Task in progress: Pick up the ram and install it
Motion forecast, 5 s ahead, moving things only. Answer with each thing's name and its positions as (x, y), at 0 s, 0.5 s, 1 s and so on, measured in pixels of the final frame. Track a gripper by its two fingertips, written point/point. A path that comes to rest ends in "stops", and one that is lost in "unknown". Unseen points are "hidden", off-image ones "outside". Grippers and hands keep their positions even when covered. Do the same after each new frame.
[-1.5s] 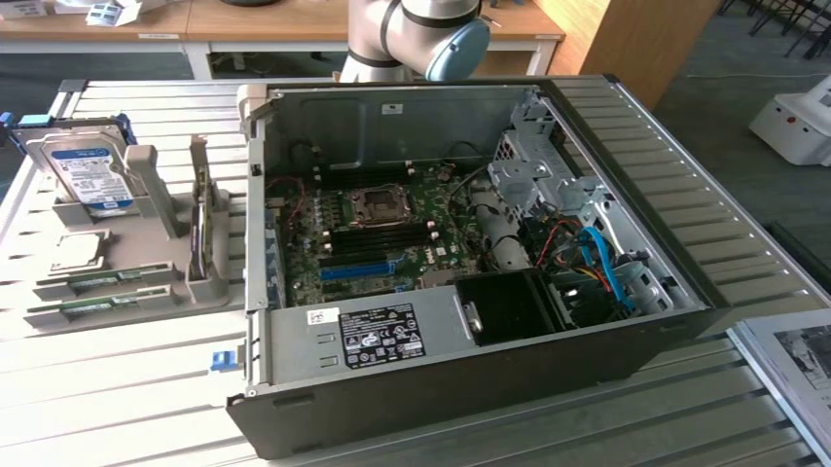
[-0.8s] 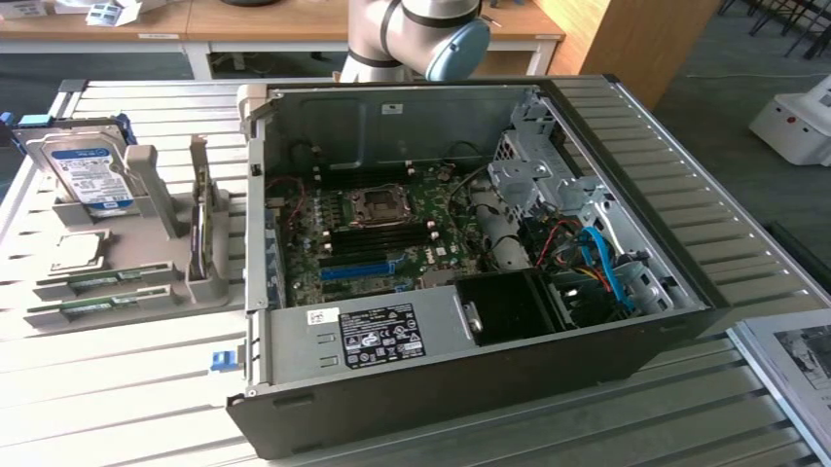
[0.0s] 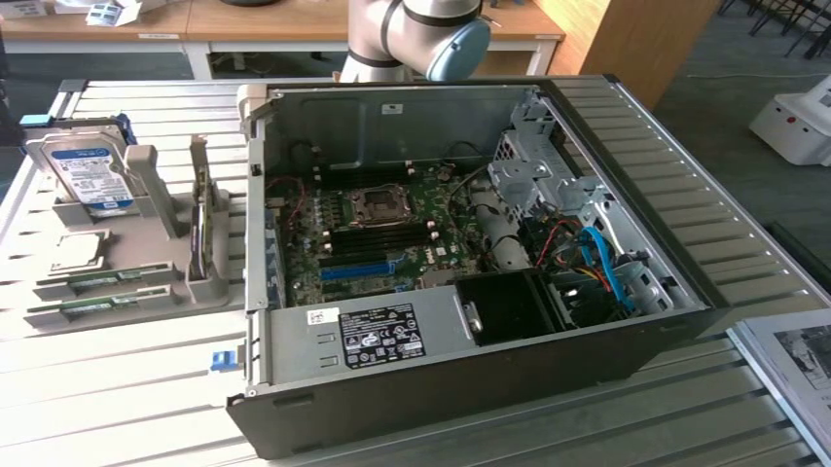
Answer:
black robot gripper: (6, 144)/(12, 137) (9, 146)/(14, 140) (11, 149)/(17, 142) (14, 151)/(19, 145) (15, 153)/(21, 146) (17, 154)/(22, 148) (19, 158)/(24, 151) (20, 161)/(26, 155) (24, 166)/(29, 159) (27, 170)/(32, 164) (30, 175)/(36, 168)

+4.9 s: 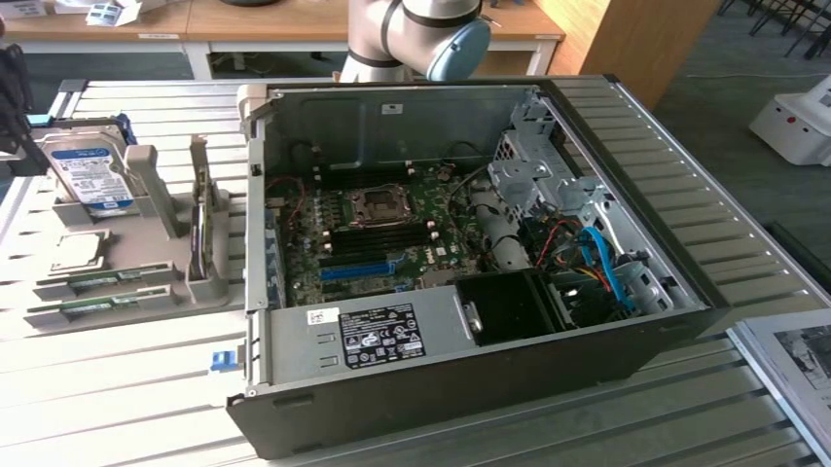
black robot gripper: (30, 174)/(35, 167) (33, 178)/(38, 172) (36, 183)/(41, 176) (39, 187)/(44, 181) (41, 191)/(46, 184) (43, 195)/(48, 188) (46, 198)/(51, 191) (49, 201)/(54, 194) (50, 203)/(55, 196) stops

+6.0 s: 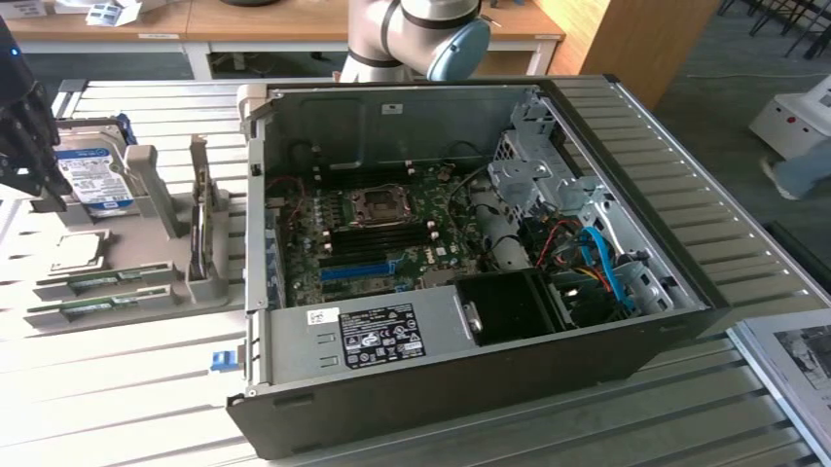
black robot gripper: (49, 211)/(53, 205) (49, 214)/(53, 207) (47, 217)/(51, 211) (45, 222)/(49, 215) (43, 227)/(47, 220) (42, 231)/(45, 224) (42, 231)/(45, 224) (43, 233)/(47, 227) (46, 238)/(50, 231) (50, 242)/(54, 236) (54, 247)/(58, 241)

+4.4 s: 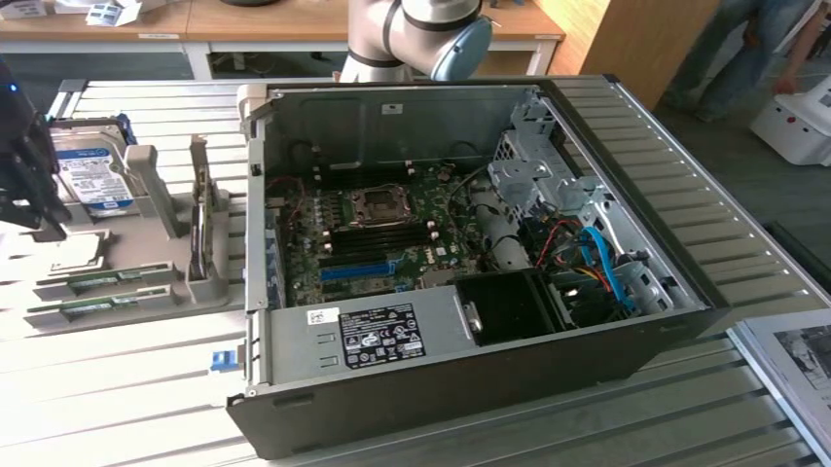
black robot gripper: (49, 241)/(53, 235) (53, 246)/(57, 240) (57, 251)/(61, 245) (61, 256)/(65, 250) (65, 261)/(69, 254) (68, 265)/(72, 258) (71, 269)/(75, 262) (74, 273)/(78, 267) (77, 277)/(81, 271) (80, 281)/(84, 274) (81, 283)/(85, 276)

